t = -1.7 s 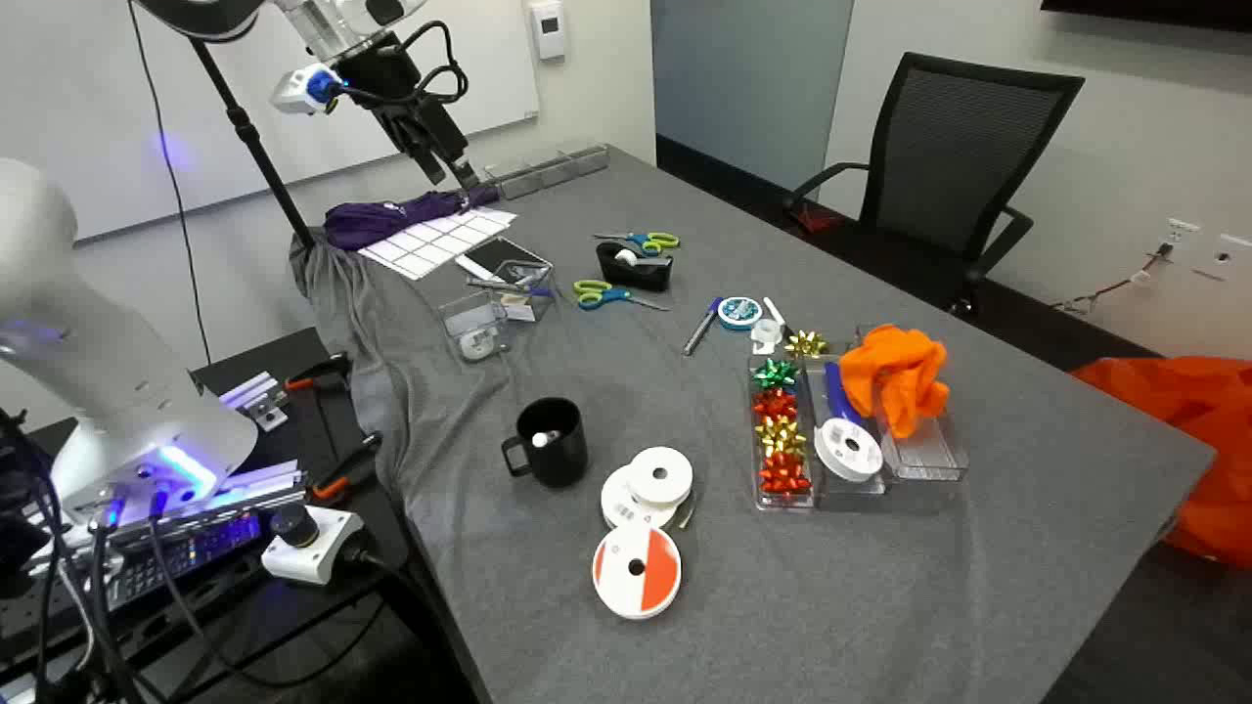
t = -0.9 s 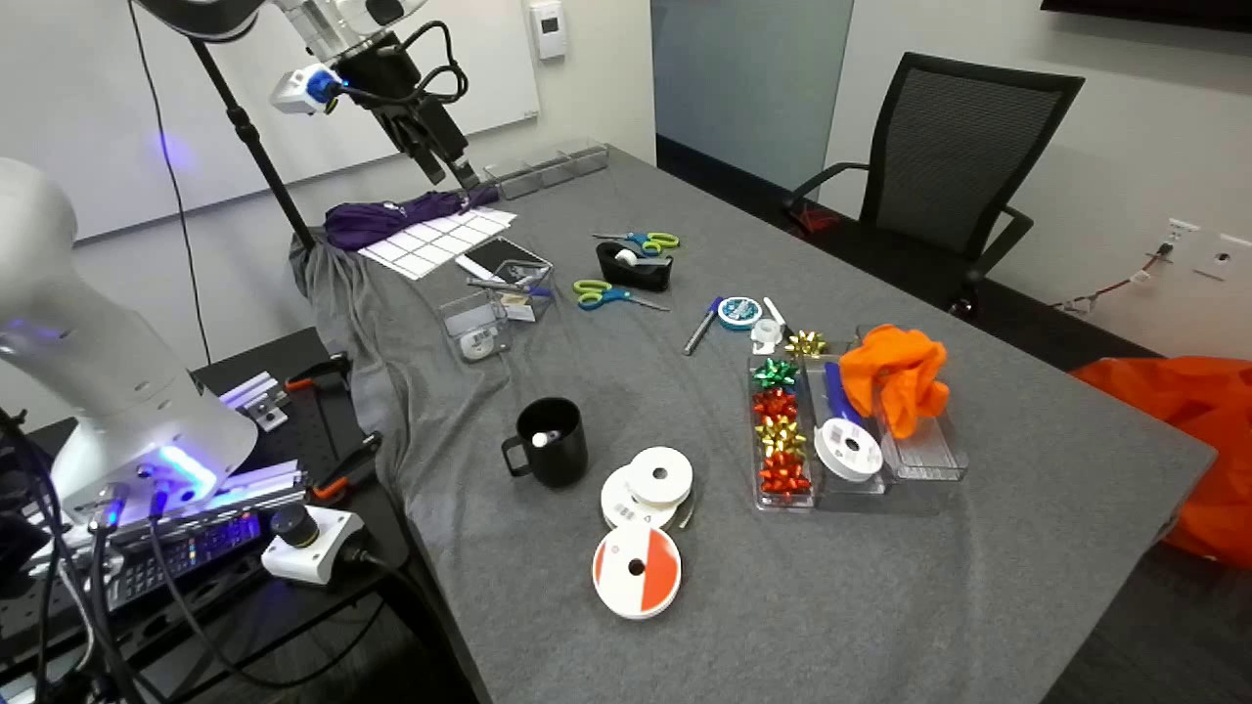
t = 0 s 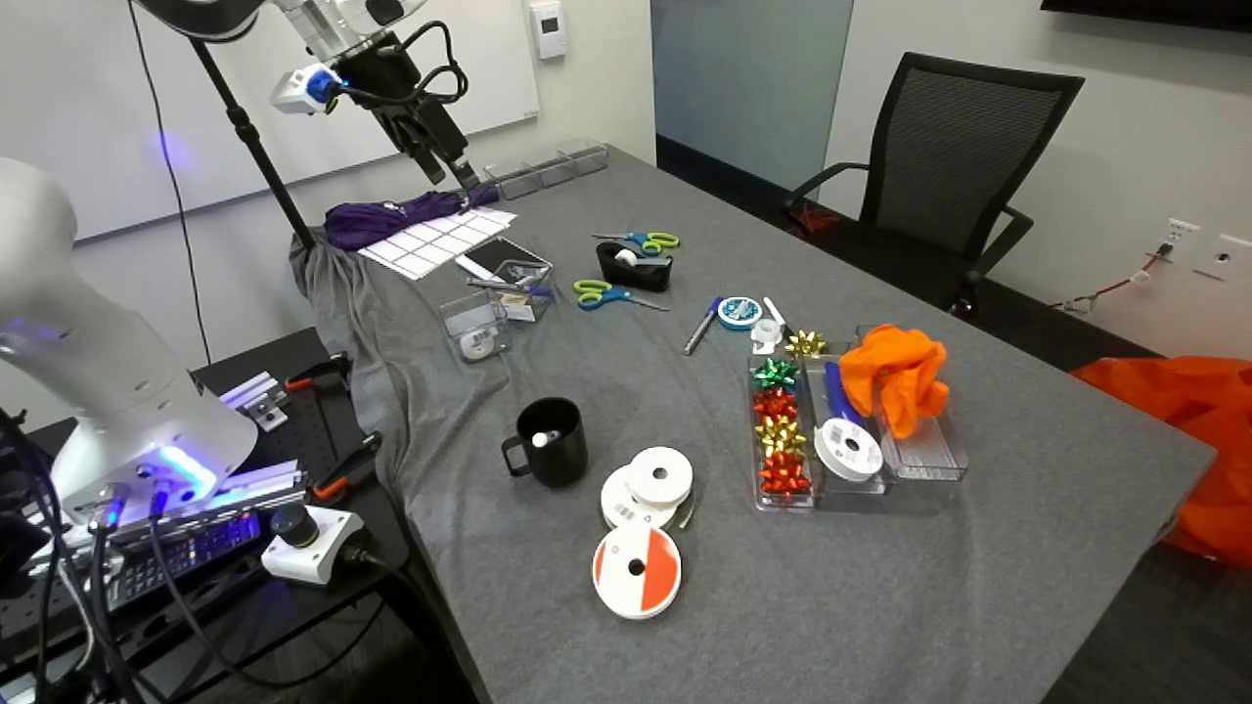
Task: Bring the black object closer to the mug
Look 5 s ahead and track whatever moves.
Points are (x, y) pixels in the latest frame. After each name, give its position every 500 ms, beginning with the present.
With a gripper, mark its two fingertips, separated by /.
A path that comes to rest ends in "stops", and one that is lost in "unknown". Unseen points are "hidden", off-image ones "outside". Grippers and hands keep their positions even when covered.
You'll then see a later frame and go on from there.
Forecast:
gripper: (473, 181)/(442, 178) (473, 181)/(442, 178) (473, 181)/(442, 178) (473, 181)/(442, 178) (473, 181)/(442, 178) (473, 181)/(442, 178) (473, 181)/(442, 178) (473, 177)/(460, 160) (527, 177)/(530, 152) (571, 190)/(591, 163) (590, 192)/(618, 168)

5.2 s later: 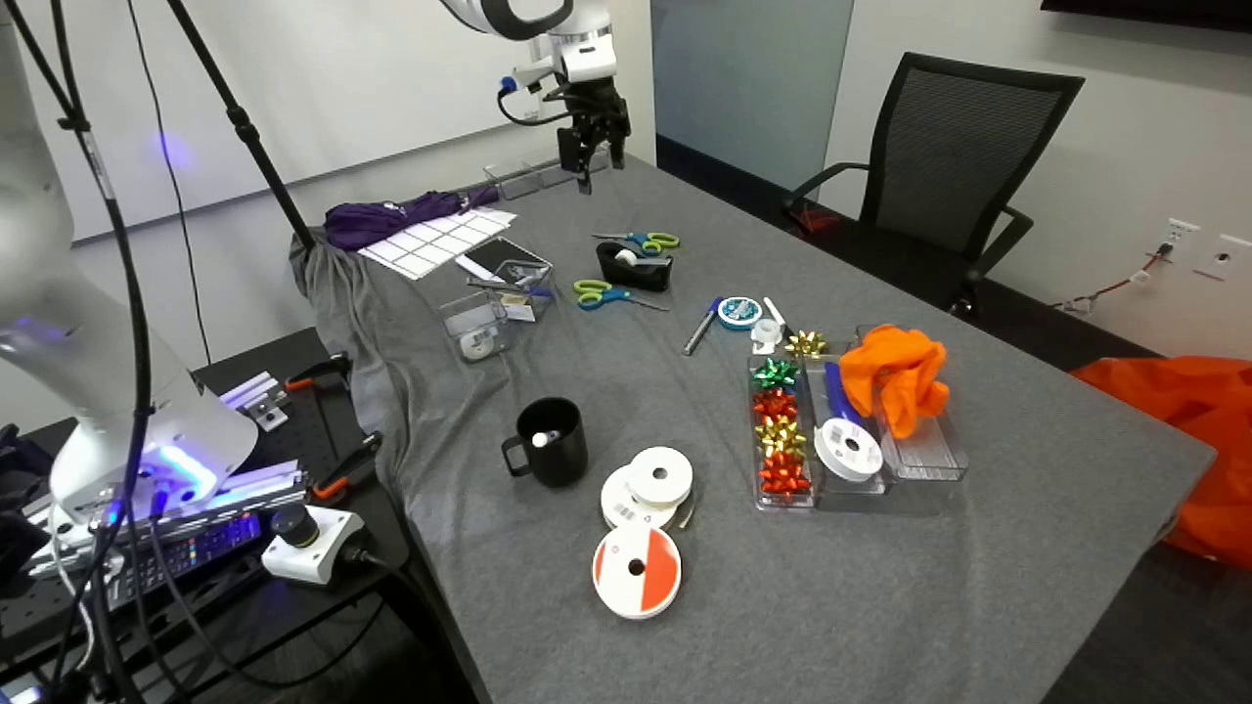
gripper: (590, 191)/(619, 168) (590, 200)/(625, 181) (613, 228)/(643, 210) (623, 245)/(644, 228) (637, 246)/(651, 228) (634, 245)/(648, 226) (625, 257)/(639, 237) (622, 278)/(632, 255) (623, 282)/(629, 266) (623, 280)/(628, 264) (620, 271)/(618, 254)

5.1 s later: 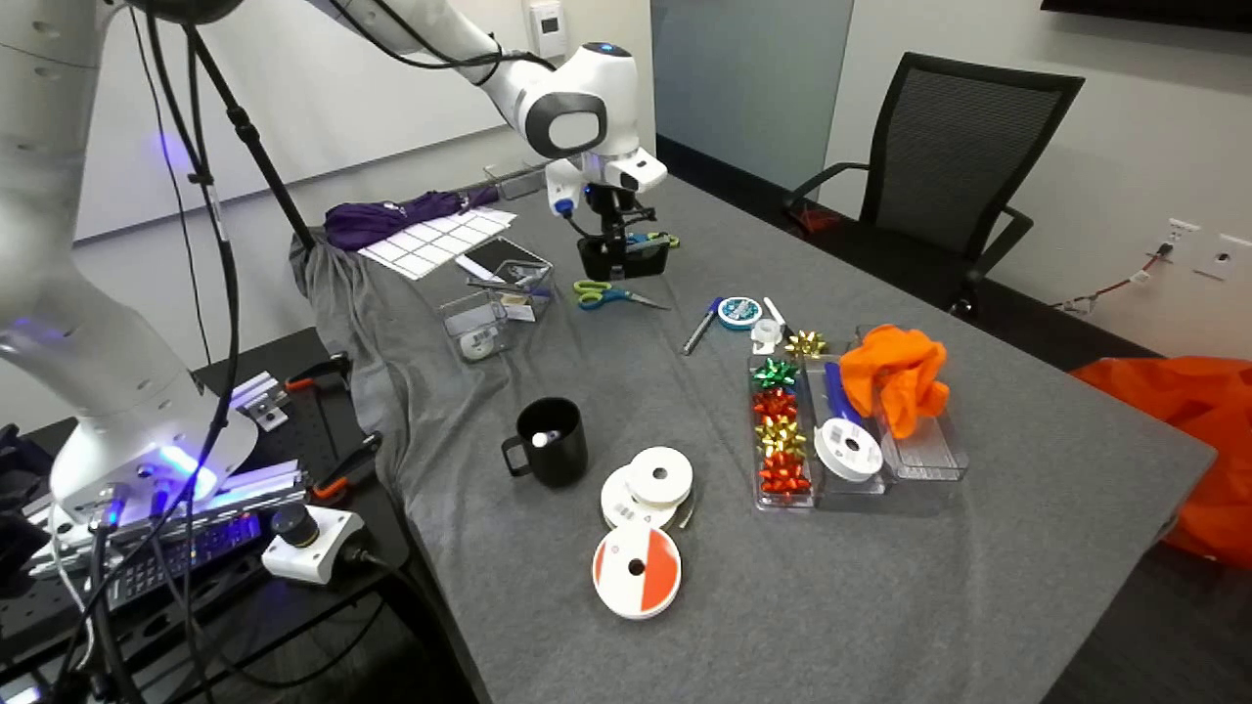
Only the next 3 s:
black tape dispenser: (622, 258) (596, 306) (593, 340) (612, 357) (589, 354) (593, 366) (593, 366)
gripper: (618, 278)/(613, 260) (595, 327)/(581, 307) (594, 362)/(576, 343) (617, 385)/(597, 365) (588, 378)/(572, 356) (600, 379)/(583, 350) (606, 367)/(586, 335)

